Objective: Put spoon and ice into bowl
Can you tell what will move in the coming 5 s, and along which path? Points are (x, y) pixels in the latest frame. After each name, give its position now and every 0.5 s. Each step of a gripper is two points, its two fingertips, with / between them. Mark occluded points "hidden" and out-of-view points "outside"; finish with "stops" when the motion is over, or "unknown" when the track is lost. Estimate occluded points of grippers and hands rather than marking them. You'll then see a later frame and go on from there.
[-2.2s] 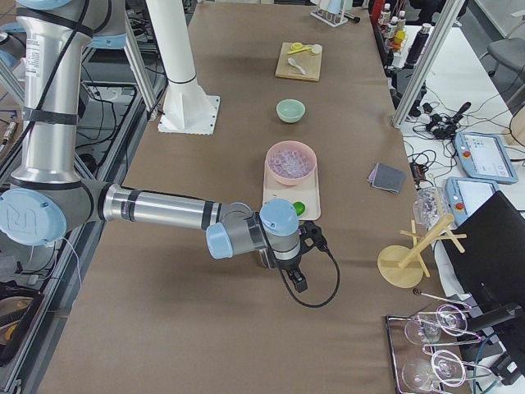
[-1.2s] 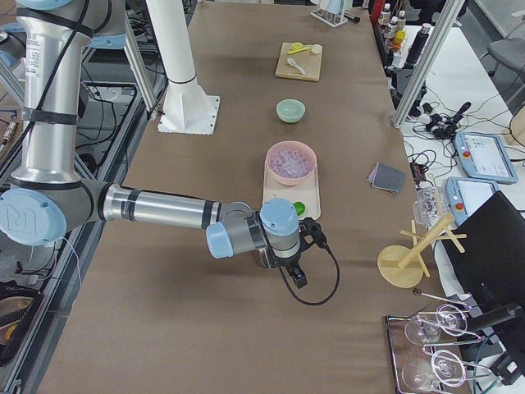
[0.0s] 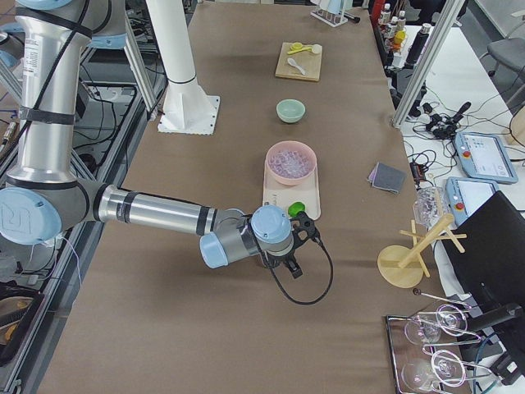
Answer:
robot's left gripper: outside (301, 0)/(295, 5) (311, 20)/(305, 25) (311, 37)/(304, 41) (311, 41)/(304, 46) (310, 44)/(303, 48) (310, 44)/(303, 49) (310, 45)/(303, 49) (307, 54)/(301, 59) (303, 61)/(296, 65) (299, 66)/(295, 69)
robot's right gripper: (280, 245)/(295, 269) (290, 205)/(298, 230) (300, 163)/(308, 185) (299, 137)/(309, 155) (294, 145)/(301, 158) (289, 156)/(296, 166) (289, 161)/(293, 166) (291, 154)/(293, 158) (292, 122)/(294, 126) (284, 104)/(285, 107) (280, 103)/(281, 106)

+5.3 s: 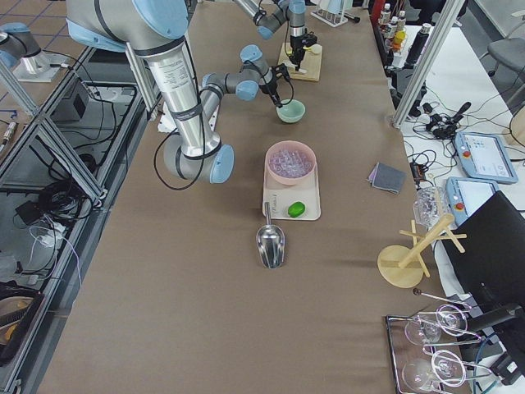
white spoon: (296, 66) (296, 79) (296, 92) (295, 105) (296, 109) stops
robot's left gripper: (297, 67)/(295, 69) (298, 70)/(297, 70) (299, 83)/(299, 84) (295, 102)/(295, 102) (301, 101)/(299, 106) (314, 71)/(310, 78) (315, 18)/(309, 25) (301, 0)/(296, 7) outside stops
robot's right gripper: (279, 104)/(280, 107) (278, 96)/(281, 105) (277, 101)/(282, 117) (278, 130)/(284, 146) (279, 137)/(286, 153) (287, 153)/(295, 171) (300, 202)/(309, 223) (298, 224)/(306, 248) (295, 226)/(303, 251) stops

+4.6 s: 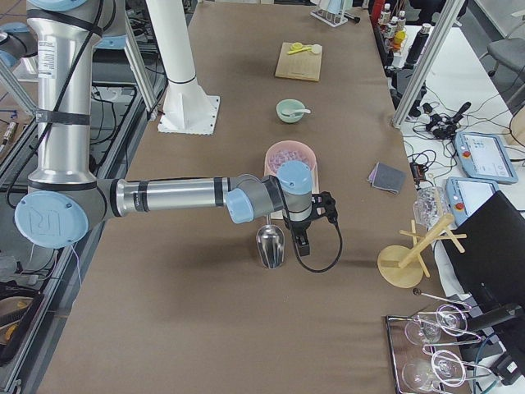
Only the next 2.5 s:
robot's right gripper: (295, 227)/(302, 252) (295, 228)/(302, 253) (295, 229)/(301, 254) (294, 230)/(301, 255) (293, 231)/(299, 256) (286, 230)/(292, 256)

